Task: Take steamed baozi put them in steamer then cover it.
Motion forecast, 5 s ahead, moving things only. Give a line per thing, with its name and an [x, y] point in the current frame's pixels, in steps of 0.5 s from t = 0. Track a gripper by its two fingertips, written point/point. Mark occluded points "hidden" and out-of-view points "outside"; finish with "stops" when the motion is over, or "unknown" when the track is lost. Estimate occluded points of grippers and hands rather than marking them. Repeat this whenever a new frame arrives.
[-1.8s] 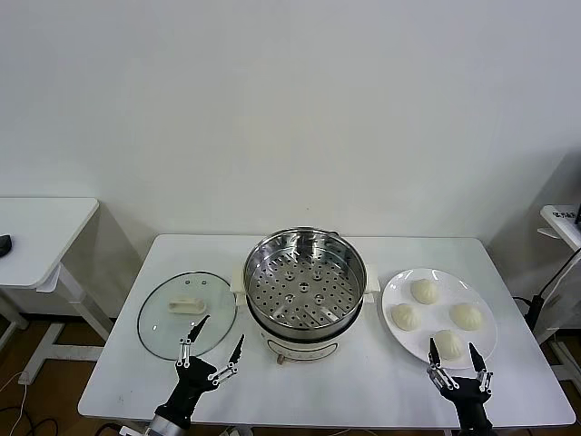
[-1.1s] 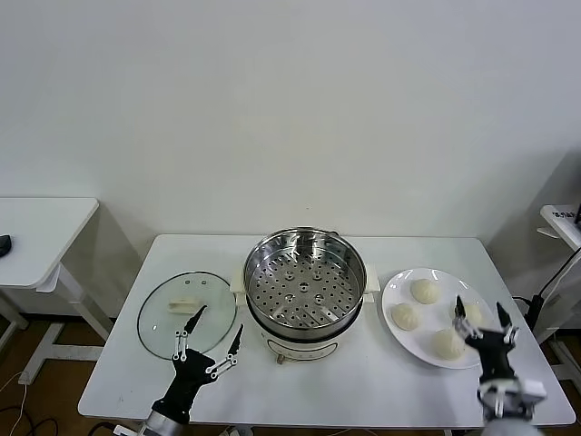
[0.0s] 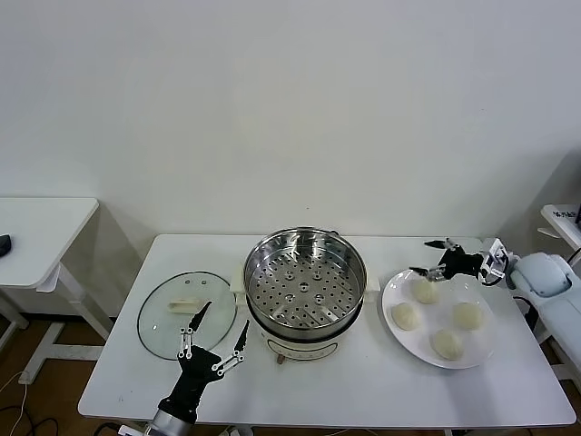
white baozi: [425, 291] [425, 291] [422, 277] [419, 264] [406, 252] [351, 245] [313, 246] [300, 260] stops
robot's right gripper: [424, 256]/[414, 284] [430, 270]/[433, 299] [427, 274]/[432, 301] [427, 269]/[433, 293] [386, 219]/[403, 242] [324, 224]/[349, 237] [298, 248]/[324, 254] [287, 254]/[319, 261] [316, 230]/[346, 248] [390, 246]/[410, 276] [405, 291]/[417, 321]

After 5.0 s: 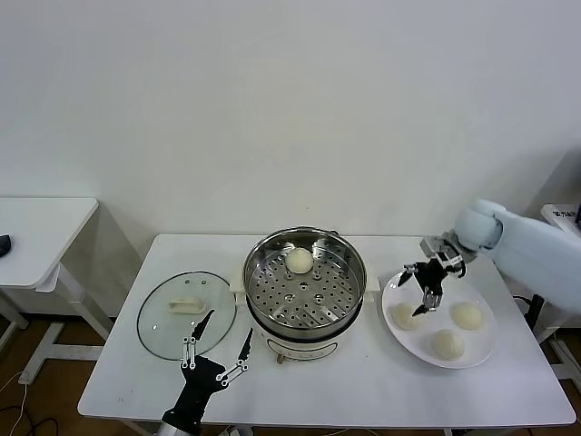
white baozi: [406, 316] [406, 316] [408, 303] [380, 271] [331, 262] [288, 274] [271, 283] stops
robot's right gripper: [405, 291]/[417, 321] [409, 303]/[419, 332] [414, 292]/[421, 316] [378, 243]/[389, 267] [319, 252]/[331, 275] [284, 260]/[295, 282] [270, 269]/[281, 291] [276, 261]/[292, 290] [363, 240]/[381, 270] [427, 289]/[444, 320] [441, 321]/[455, 353]

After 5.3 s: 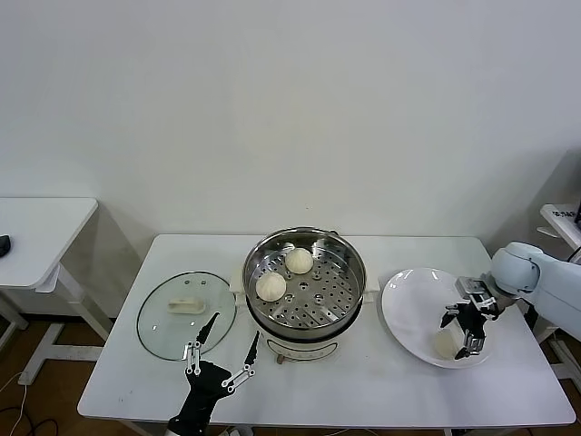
white baozi: [448, 344] [437, 318] [405, 286] [350, 260] [324, 289] [310, 308] stops
robot's right gripper: [446, 327]/[459, 358] [443, 318]/[454, 344] [396, 254]/[416, 279] [327, 252]/[358, 264] [302, 291]/[334, 289] [297, 311]/[328, 306] [292, 300]/[329, 295] [346, 229]/[380, 248] [444, 238]/[461, 268] [472, 281]/[483, 311] [468, 296]/[477, 325]

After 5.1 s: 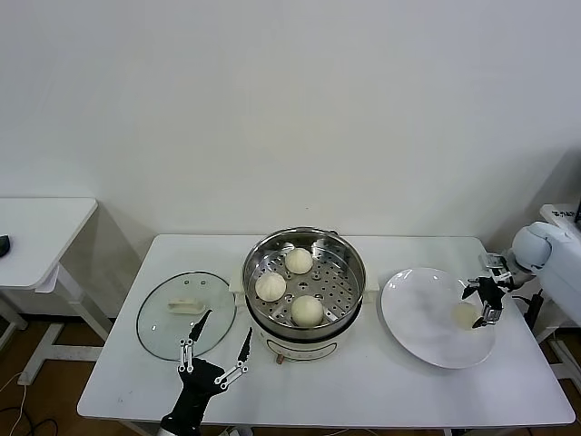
white baozi: [467, 316] [466, 315] [437, 292] [389, 255] [360, 249] [344, 264] [334, 275] [334, 280] stops
robot's left gripper: [208, 310]/[251, 328] [209, 310]/[251, 328] [212, 307]/[255, 325] [216, 305]/[259, 324] [214, 302]/[257, 321] [211, 301]/[254, 320] [208, 302]/[251, 320] [205, 299]/[248, 317] [190, 283]/[235, 300] [173, 268]/[217, 284] [170, 280]/[194, 300]
robot's right gripper: [467, 298]/[476, 327] [466, 302]/[473, 327] [455, 272]/[464, 294] [394, 225]/[408, 247] [345, 242]/[359, 265] [336, 256]/[349, 277] [331, 263]/[345, 288] [324, 253]/[339, 282] [294, 179]/[288, 216] [394, 146]/[358, 163] [468, 229]/[428, 229]

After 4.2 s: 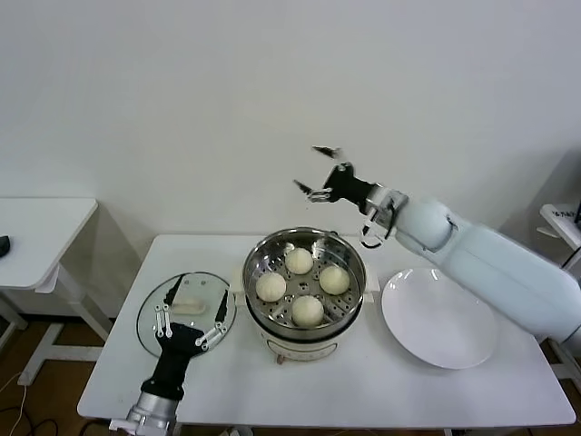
glass lid with white handle: [186, 315] [186, 315] [186, 315] [186, 315] [186, 315] [186, 315] [186, 315] [184, 316] [183, 300] [183, 274] [226, 266]
robot's left gripper: [182, 275]/[227, 291] [171, 270]/[209, 288] [173, 289]/[189, 310] [181, 297]/[189, 318] [181, 287]/[188, 307] [182, 278]/[189, 298] [186, 276]/[192, 292] [189, 286]/[191, 290] [174, 278]/[176, 281] [157, 246]/[160, 249] [218, 219]/[221, 222]
robot's right gripper: [322, 143]/[300, 176] [433, 178]/[395, 187] [476, 252]/[436, 250] [482, 282]/[443, 277] [487, 290]/[447, 284] [490, 294]/[450, 288] [492, 294]/[452, 289] [492, 294]/[452, 288] [491, 293]/[450, 288] [487, 287]/[447, 283] [486, 281]/[446, 276]

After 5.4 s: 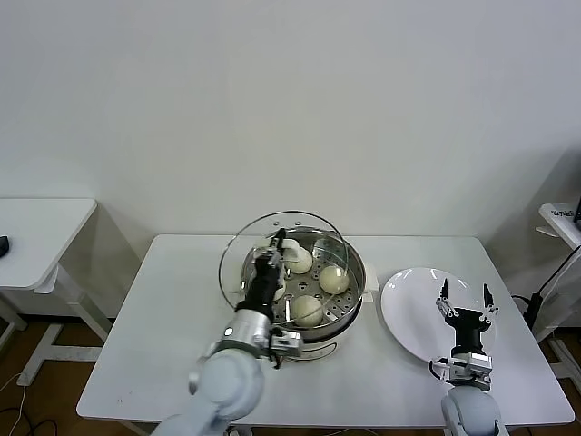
glass lid with white handle: [283, 270] [297, 270] [305, 272] [304, 274] stops
robot's left gripper: [278, 226]/[280, 230] [304, 231]/[305, 235] [312, 232]/[312, 236] [311, 234]/[311, 238] [312, 237]/[312, 241] [311, 240]/[310, 244] [310, 238]/[310, 244] [309, 230]/[310, 253] [298, 232]/[302, 261] [252, 220]/[272, 251] [200, 221]/[235, 239]
robot's right gripper: [487, 284]/[448, 279] [484, 284]/[446, 278] [483, 284]/[445, 278] [483, 284]/[445, 278] [485, 284]/[447, 278] [485, 284]/[447, 278] [486, 284]/[448, 278] [486, 284]/[448, 277] [488, 281]/[450, 275] [481, 280]/[443, 275] [462, 286]/[426, 283]

